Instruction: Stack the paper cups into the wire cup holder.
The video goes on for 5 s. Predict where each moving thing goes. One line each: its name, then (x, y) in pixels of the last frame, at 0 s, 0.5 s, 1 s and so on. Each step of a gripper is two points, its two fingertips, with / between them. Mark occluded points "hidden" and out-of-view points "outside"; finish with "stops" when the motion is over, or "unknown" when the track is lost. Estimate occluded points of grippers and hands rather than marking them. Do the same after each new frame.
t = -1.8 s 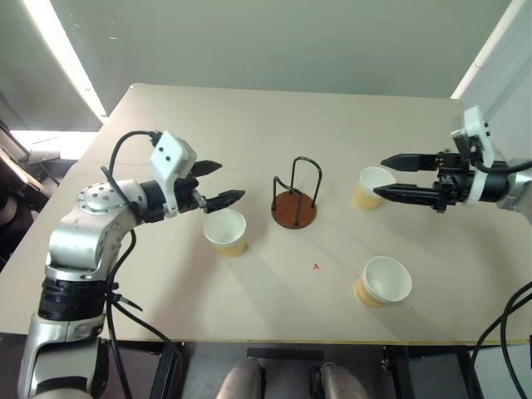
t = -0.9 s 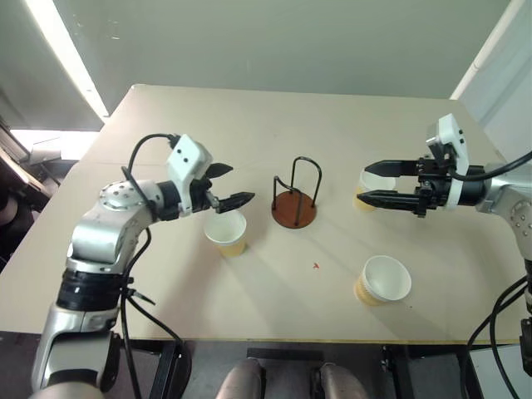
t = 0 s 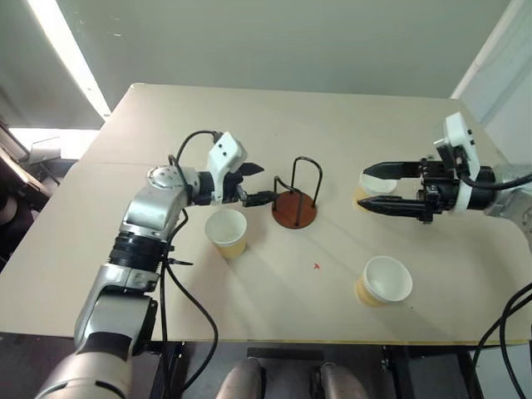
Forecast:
wire cup holder with wooden base: (295, 198) (301, 200) (307, 202) (313, 219) (322, 247) stops
yellow paper cup: (374, 188) (374, 188) (374, 188) (374, 188) (374, 188) (374, 188) (374, 188) (374, 188) (374, 188) (378, 181) (362, 174)
left gripper: (264, 170)/(280, 195) (279, 173)/(289, 191) (294, 176)/(297, 186) (308, 192)/(308, 197) (322, 218)/(322, 224) (301, 196)/(303, 214) (281, 173)/(284, 205) (251, 164)/(256, 206) (246, 167)/(253, 209) (245, 170)/(252, 211) (249, 177)/(254, 217)
right gripper: (362, 171)/(357, 202) (364, 173)/(359, 204) (366, 175)/(360, 206) (382, 175)/(376, 206) (413, 171)/(406, 205) (405, 167)/(397, 202) (397, 162)/(388, 199) (387, 163)/(380, 199) (378, 179)/(375, 206) (381, 181)/(377, 196) (373, 177)/(365, 190)

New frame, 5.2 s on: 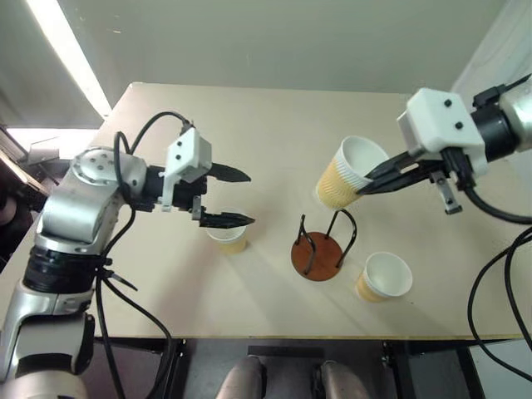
yellow paper cup: (350, 172) (338, 198) (328, 222) (322, 236) (322, 236) (322, 236) (322, 236) (322, 236) (322, 236) (324, 236) (330, 236)
yellow paper cup: (227, 232) (227, 232) (227, 232) (227, 232) (227, 232) (227, 232) (245, 211) (271, 189) (313, 188) (326, 204) (333, 226)
left gripper: (251, 180)/(255, 220) (255, 180)/(259, 221) (256, 180)/(260, 221) (252, 182)/(254, 226) (240, 205)/(237, 248) (234, 227)/(226, 268) (246, 212)/(248, 236) (268, 194)/(277, 209) (308, 190)/(314, 208) (321, 207)/(324, 224) (343, 217)/(332, 235)
right gripper: (365, 176)/(356, 192) (347, 186)/(347, 214) (331, 189)/(341, 233) (331, 171)/(341, 221) (340, 168)/(349, 219) (348, 167)/(356, 218) (360, 170)/(365, 217) (381, 174)/(383, 218) (400, 177)/(400, 223) (404, 173)/(403, 220) (405, 183)/(402, 230)

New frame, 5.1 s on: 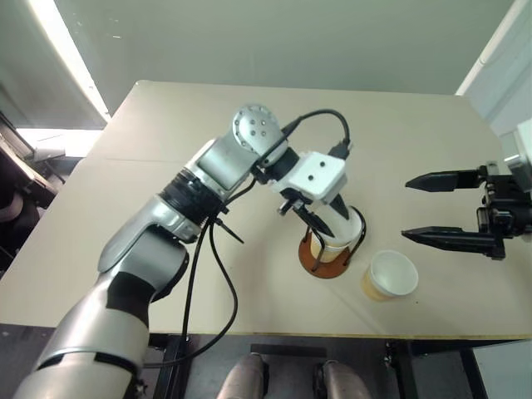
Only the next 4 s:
yellow paper cup: (384, 279) (384, 279) (384, 279) (382, 279) (382, 261) (400, 195) (360, 199) (346, 208) (332, 224)
left gripper: (348, 219)/(334, 237) (331, 202)/(313, 235) (306, 191)/(291, 232) (285, 181)/(273, 229) (278, 181)/(267, 227) (257, 190)/(248, 235) (256, 198)/(245, 244) stops
right gripper: (405, 185)/(402, 233) (400, 212)/(400, 259) (393, 242)/(399, 291) (385, 272)/(392, 313) (380, 275)/(378, 282) (399, 204)/(394, 215) (361, 209)/(356, 220) (345, 216)/(342, 226) (328, 166)/(335, 219)

